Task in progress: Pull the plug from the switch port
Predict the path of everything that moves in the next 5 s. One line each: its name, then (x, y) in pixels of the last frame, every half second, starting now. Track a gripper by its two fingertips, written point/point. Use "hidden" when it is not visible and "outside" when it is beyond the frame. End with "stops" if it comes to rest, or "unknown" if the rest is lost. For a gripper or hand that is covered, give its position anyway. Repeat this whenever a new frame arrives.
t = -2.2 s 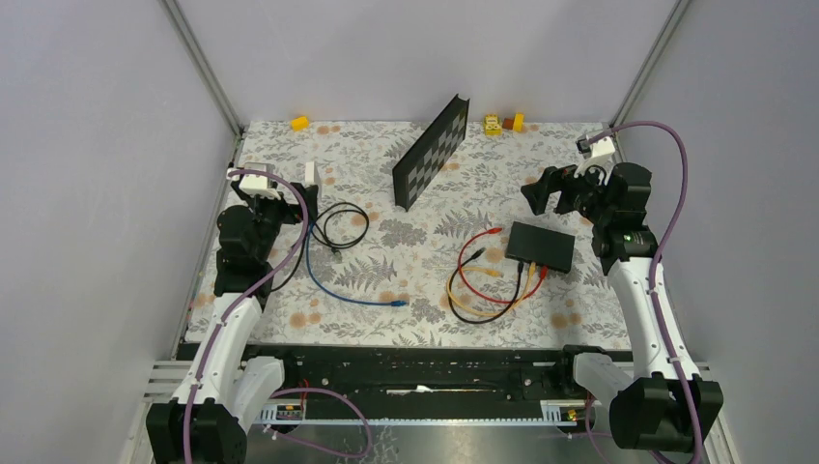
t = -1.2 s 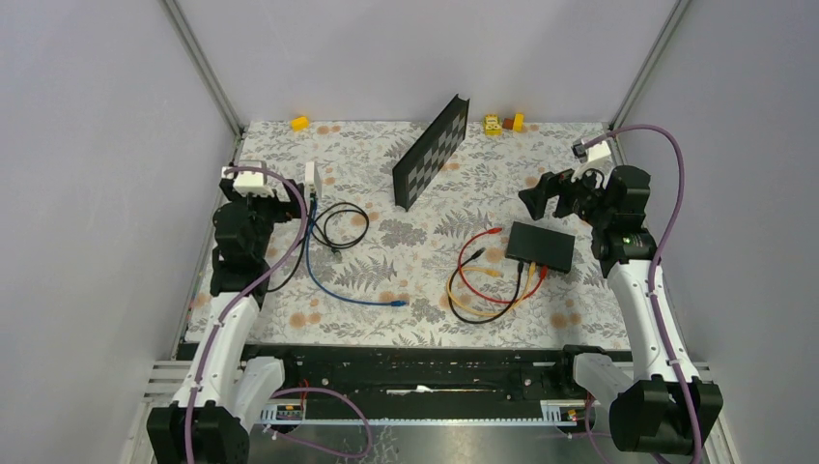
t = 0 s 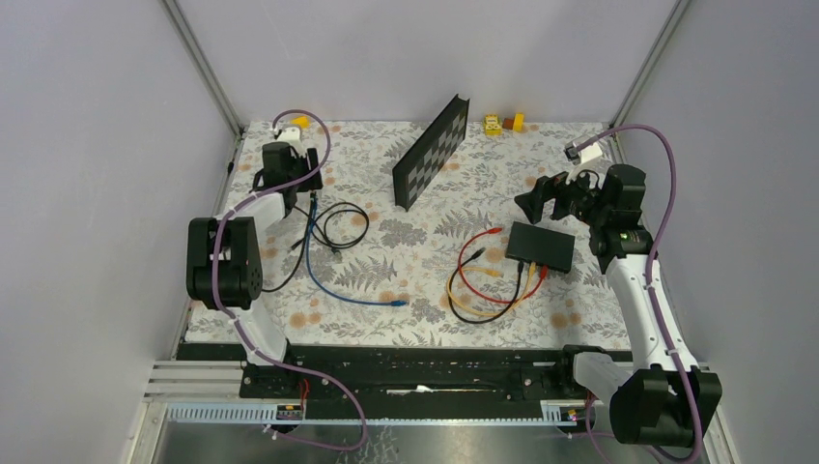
small white network switch: (311, 177) (311, 177) (312, 178) (325, 182) (346, 189) (413, 236) (427, 250) (427, 252) (428, 255) stops
blue ethernet cable: (340, 267) (340, 267) (340, 266) (342, 269) (344, 277) (355, 317) (357, 325) stops
coiled black cable: (337, 224) (337, 224) (337, 224) (340, 232) (345, 246) (382, 289) (391, 299) stops
short black ethernet cable: (289, 250) (289, 250) (289, 250) (291, 250) (294, 250) (338, 262) (352, 261) (356, 257) (361, 253) (365, 249) (367, 244)
robot's left gripper: (298, 177)/(320, 175) (303, 177)/(320, 176) (314, 177)/(320, 177) (321, 187)/(327, 186) (342, 181)/(347, 183) (415, 233)/(417, 237) (429, 245)/(431, 248) (415, 239)/(428, 255) (405, 231)/(418, 256) (386, 252)/(396, 283) (374, 251)/(385, 282)
robot's right gripper: (515, 197)/(545, 183) (514, 198)/(544, 183) (514, 199)/(544, 184) (514, 201)/(543, 185) (513, 202)/(542, 185) (512, 204)/(541, 188) (512, 205)/(540, 189) (511, 206)/(539, 191) (477, 228)/(498, 207) (444, 273)/(451, 245) (423, 267)/(426, 245)

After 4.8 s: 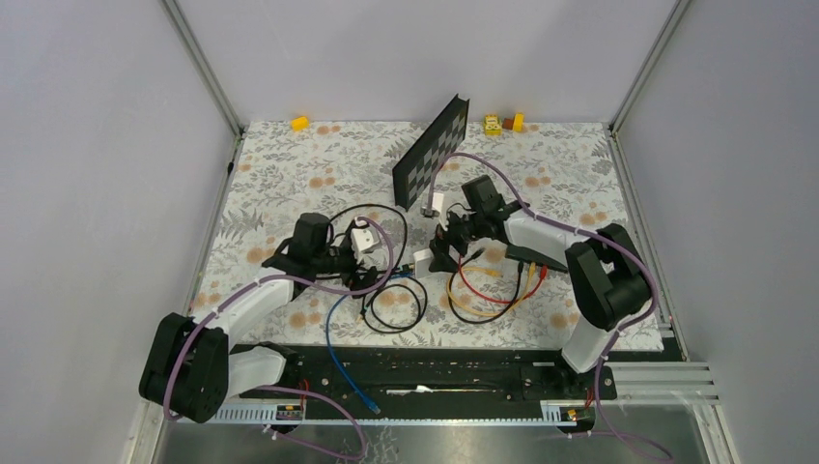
blue ethernet cable: (356, 329) (351, 321) (349, 319) (349, 313) stops
robot's left gripper: (374, 253)/(386, 285) (375, 246)/(387, 277) (382, 245)/(393, 276) (389, 243)/(402, 272) (401, 229)/(417, 251) (406, 244)/(419, 258) (411, 236)/(422, 248) (414, 243)/(423, 250) (410, 243)/(419, 249) (410, 248)/(418, 252) (411, 250)/(419, 253)
robot's right gripper: (429, 269)/(434, 242) (421, 261)/(422, 254) (422, 260)/(425, 256) (431, 270)/(441, 260) (434, 266)/(447, 254) stops

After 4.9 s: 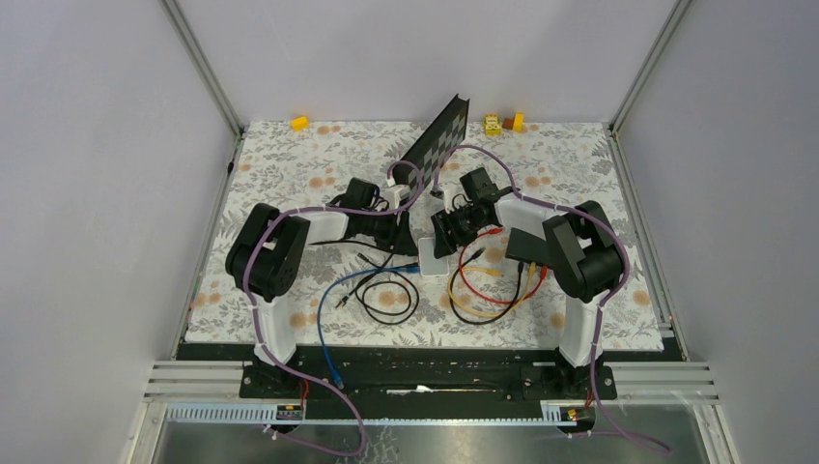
robot's right gripper: (436, 256)/(448, 248) (437, 256)/(448, 248) (436, 255)/(447, 248) (436, 255)/(447, 247) (436, 254)/(447, 247) (432, 253)/(449, 242) (432, 258)/(455, 246) (429, 263)/(450, 252) (430, 261)/(440, 256) (436, 257)/(449, 247) (448, 247)/(463, 236)

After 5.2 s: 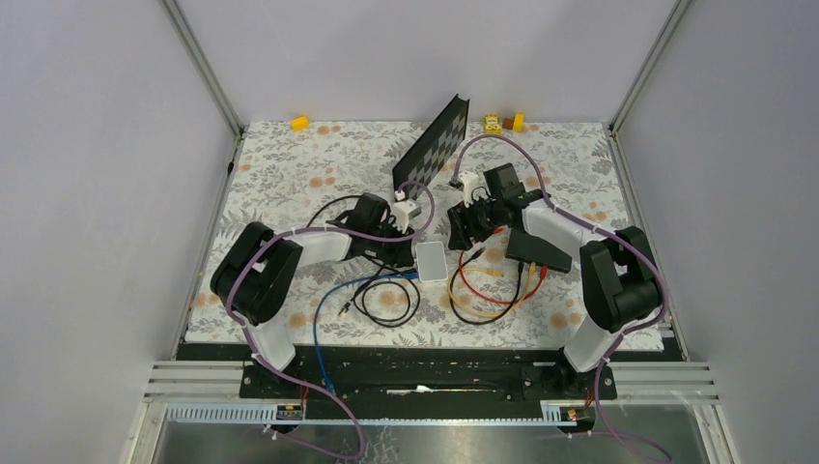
blue ethernet cable: (346, 318) (356, 322) (366, 326) stops
coiled black cable: (386, 296) (399, 295) (409, 294) stops
short black ethernet cable: (354, 250) (352, 259) (349, 268) stops
robot's right gripper: (450, 246)/(464, 235) (449, 246)/(468, 234) (439, 252)/(462, 239) (435, 254)/(455, 242) (435, 251)/(453, 241) (435, 251)/(453, 241) (435, 251)/(453, 241) (435, 251)/(452, 240) (434, 251)/(452, 239) (432, 252)/(455, 238) (426, 255)/(451, 239)

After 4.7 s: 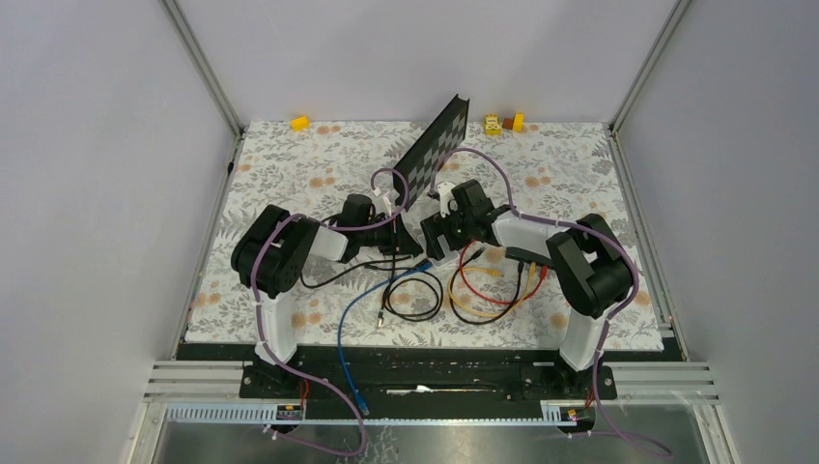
robot's left gripper: (420, 250)/(422, 250) (420, 250)/(422, 250) (420, 249)/(422, 249) (416, 250)/(418, 250) (402, 233)/(404, 233) (394, 237)/(396, 238) (387, 239)/(400, 245) (388, 246)/(403, 254) (390, 247)/(404, 254) (392, 240)/(402, 245) (391, 238)/(397, 241)

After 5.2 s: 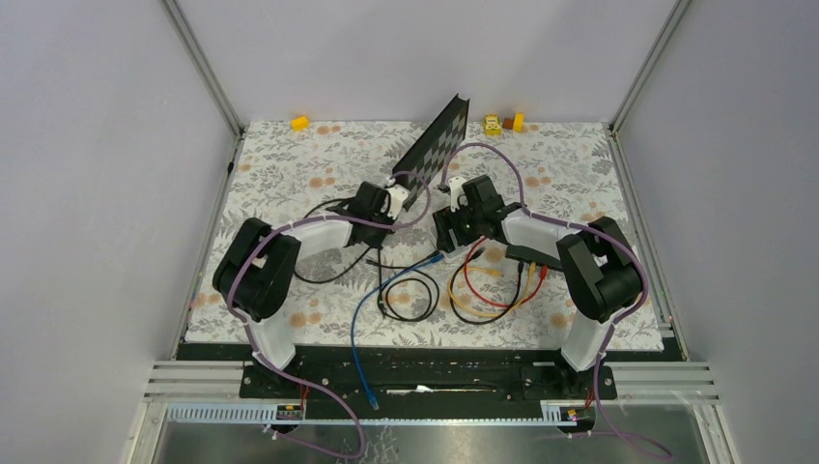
short black ethernet cable: (340, 250) (327, 238) (314, 226) (303, 218) (297, 217) (294, 215) (294, 202) (294, 186) (293, 184) stops
robot's left gripper: (380, 239)/(381, 240) (339, 226)/(339, 226) (334, 194)/(334, 194) (321, 194)/(341, 200) (316, 212)/(339, 219) (316, 219)/(332, 223) (322, 201)/(324, 201) (317, 188)/(335, 192) (314, 191)/(343, 198) (375, 224)/(395, 232) (397, 236)/(414, 240)
robot's right gripper: (439, 245)/(459, 234) (439, 245)/(459, 233) (439, 245)/(459, 234) (438, 247)/(458, 235) (438, 248)/(458, 237) (438, 249)/(458, 237) (437, 249)/(458, 237) (437, 249)/(458, 237) (438, 252)/(461, 236) (447, 261)/(468, 240) (444, 265)/(464, 244)

